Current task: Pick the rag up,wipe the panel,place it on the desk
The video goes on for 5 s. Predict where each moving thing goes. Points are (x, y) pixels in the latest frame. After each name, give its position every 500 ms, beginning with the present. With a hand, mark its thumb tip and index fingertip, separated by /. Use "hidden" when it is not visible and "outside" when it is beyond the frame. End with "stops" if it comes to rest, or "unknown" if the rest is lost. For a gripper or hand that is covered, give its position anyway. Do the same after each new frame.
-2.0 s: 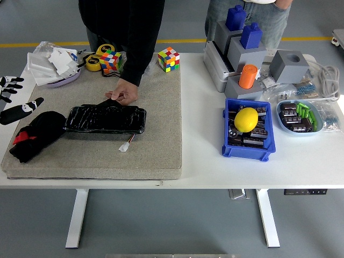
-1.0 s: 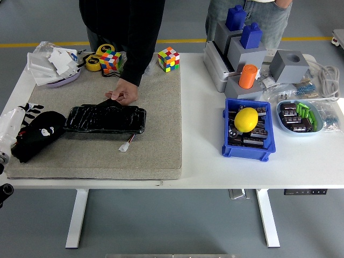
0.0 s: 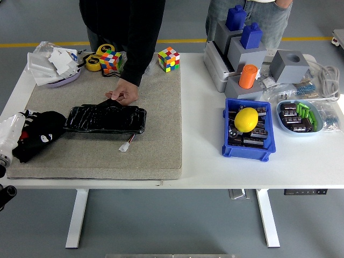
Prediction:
black rag with red patch: (38, 136) (38, 136) (38, 137) (36, 136) (36, 130) (47, 117) (59, 114) (78, 117) (101, 119) (124, 124) (119, 121)
left robot hand: (59, 134)/(42, 114) (57, 134)/(41, 116) (55, 132)/(40, 118) (51, 130)/(37, 117) (50, 122)/(35, 109) (61, 111)/(45, 96) (73, 108)/(58, 93) (93, 112)/(79, 97) (116, 114)/(104, 98) (139, 122)/(131, 103) (133, 119)/(124, 100)

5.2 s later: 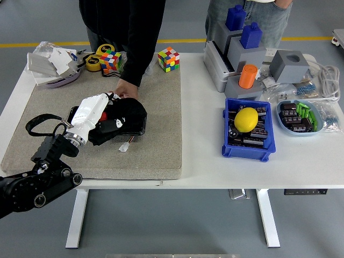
black rag with red patch: (117, 120) (98, 116) (80, 113) (69, 113) (67, 114) (91, 117) (111, 120) (129, 123) (110, 117) (89, 114) (70, 113)
left robot hand: (131, 118)/(121, 99) (112, 112)/(101, 95) (93, 108)/(80, 92) (82, 108)/(68, 92) (81, 109)/(66, 93) (105, 113)/(92, 96) (126, 117)/(116, 99) (144, 121)/(137, 102) (124, 114)/(115, 96) (102, 109)/(91, 92) (84, 108)/(70, 91)

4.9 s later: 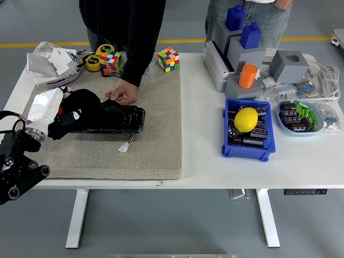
black rag with red patch: (74, 113) (64, 114) (81, 115) (106, 118) (120, 120) (119, 120) (101, 119) (82, 118) (67, 118) (44, 120) (32, 124)
left robot hand: (87, 109)/(74, 91) (77, 109)/(63, 93) (93, 110)/(80, 92) (119, 115)/(109, 96) (134, 119)/(126, 99) (133, 118)/(126, 98) (114, 116)/(104, 98) (95, 114)/(83, 97) (81, 113)/(67, 96) (58, 114)/(43, 99) (46, 117)/(30, 103)

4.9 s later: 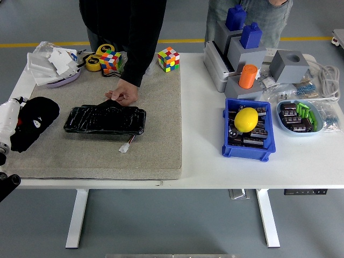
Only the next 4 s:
black rag with red patch: (33, 123) (29, 129) (30, 128) (42, 132) stops
left robot hand: (47, 116)/(31, 102) (41, 122)/(26, 109) (44, 124)/(28, 108) (50, 115)/(29, 98) (41, 100)/(19, 87) (26, 79)/(5, 68) (21, 72)/(0, 60) (19, 70)/(0, 59) (20, 67)/(0, 56)
human hand, black sleeve on the right: (113, 99)/(105, 95) (113, 99)/(105, 95) (113, 99)/(106, 95) (116, 92)/(105, 90) (94, 34)/(90, 29) outside outside outside outside
human hand, bare arm on the right: outside outside (150, 58)/(153, 69) (123, 91)/(140, 99) (111, 101)/(140, 106) (111, 100)/(129, 105) (107, 103)/(120, 103) (105, 105)/(118, 103) (108, 104)/(120, 104)
human hand, black sleeve on the left: outside outside outside outside (31, 32)/(32, 38) (34, 22)/(34, 27) (35, 8)/(36, 14) outside outside

